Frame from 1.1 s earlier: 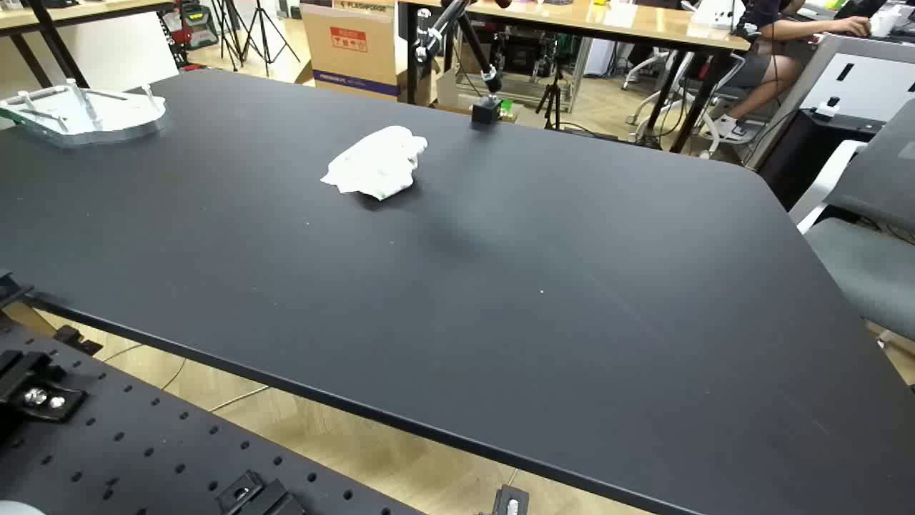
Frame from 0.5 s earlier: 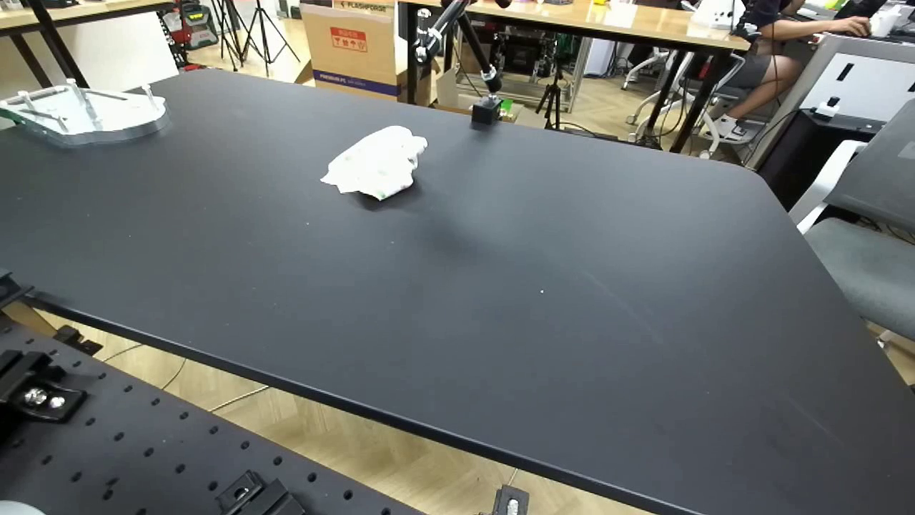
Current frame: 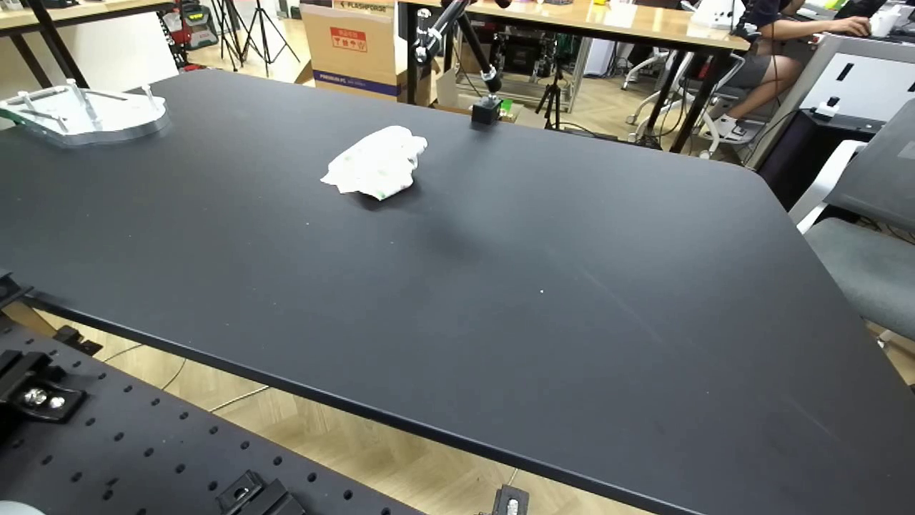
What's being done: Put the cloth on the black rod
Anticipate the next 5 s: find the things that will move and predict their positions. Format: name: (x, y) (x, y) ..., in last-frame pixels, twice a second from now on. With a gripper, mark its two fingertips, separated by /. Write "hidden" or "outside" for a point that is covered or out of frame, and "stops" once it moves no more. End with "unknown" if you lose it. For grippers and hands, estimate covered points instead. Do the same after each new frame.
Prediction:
white patterned cloth: (376, 162) (376, 162) (376, 162) (376, 162) (376, 162) (376, 162) (376, 162) (376, 163) (375, 163) (373, 160) (348, 142)
gripper: outside outside (388, 83)/(321, 74) (394, 91)/(327, 86) (396, 112)/(333, 111) (395, 144)/(339, 137) (398, 165)/(345, 157) (390, 180)/(361, 176) (370, 187)/(369, 186) (357, 169)/(356, 169) (334, 115)/(333, 115)

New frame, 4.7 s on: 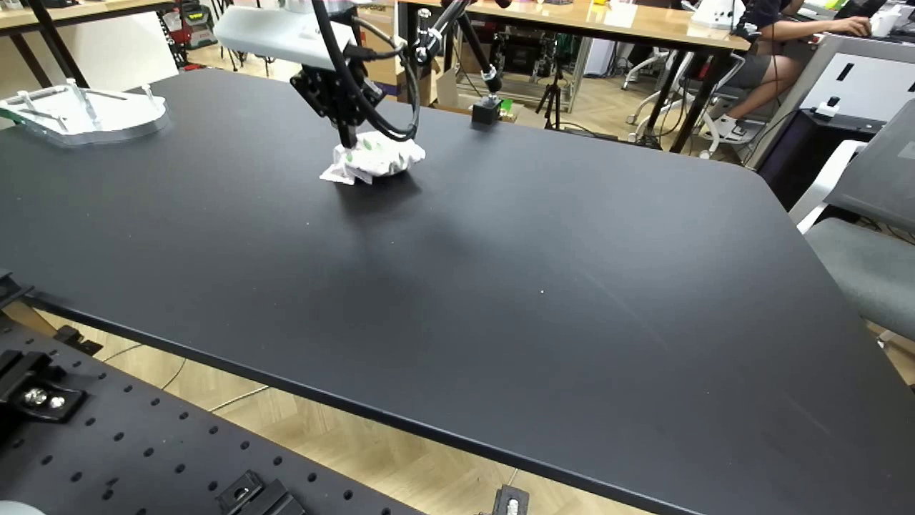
white patterned cloth: (372, 157) (327, 129) (372, 58) (391, 11) (409, 24) (413, 29) (417, 33) (421, 37) (424, 36) stops
gripper: (351, 145)/(351, 145) (326, 80)/(325, 80) outside outside outside outside outside outside (446, 8)/(445, 8) (448, 28)/(445, 27) (469, 25)/(427, 20)

